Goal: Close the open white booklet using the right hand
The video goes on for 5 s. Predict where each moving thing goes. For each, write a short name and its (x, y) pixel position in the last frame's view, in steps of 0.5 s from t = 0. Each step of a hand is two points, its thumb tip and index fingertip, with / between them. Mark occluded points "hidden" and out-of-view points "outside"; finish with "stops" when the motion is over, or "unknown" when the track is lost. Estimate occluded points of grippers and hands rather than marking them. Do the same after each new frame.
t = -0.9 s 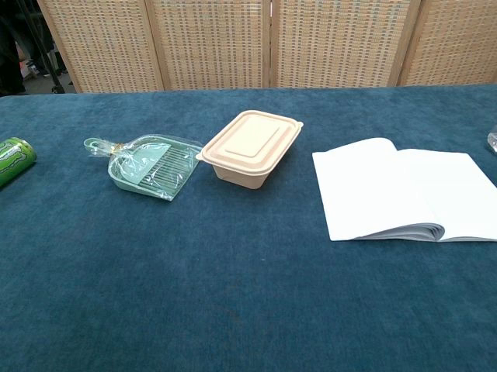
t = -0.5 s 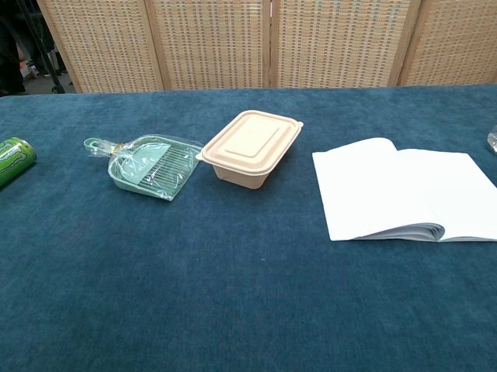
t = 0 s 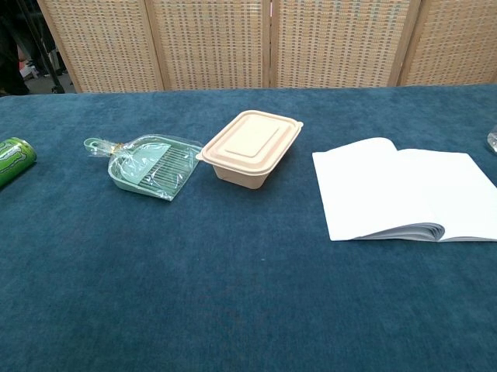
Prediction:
right hand: outside outside (474, 236)/(437, 129) (445, 239)/(418, 142) (430, 248)/(408, 153) (424, 253)/(401, 158) (408, 259)/(386, 167) (404, 254)/(381, 165) (396, 248)/(374, 162) (389, 243)/(367, 159) (387, 242)/(366, 160)

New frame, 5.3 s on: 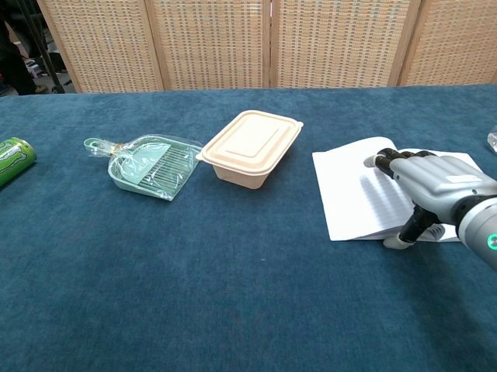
white booklet with yellow stripe: (413, 192) (413, 192) (414, 190) (416, 179) (418, 170) (420, 167) (432, 164) (444, 168) (456, 174) (459, 180) (459, 180)
right hand: (386, 243)/(366, 162) (384, 244)/(365, 162) (386, 242)/(372, 162) (394, 221)/(380, 156) (401, 201)/(388, 145) (405, 189)/(397, 133) (413, 175)/(412, 119) (436, 157)/(438, 99) (462, 143)/(466, 83) (492, 155)/(485, 88) outside

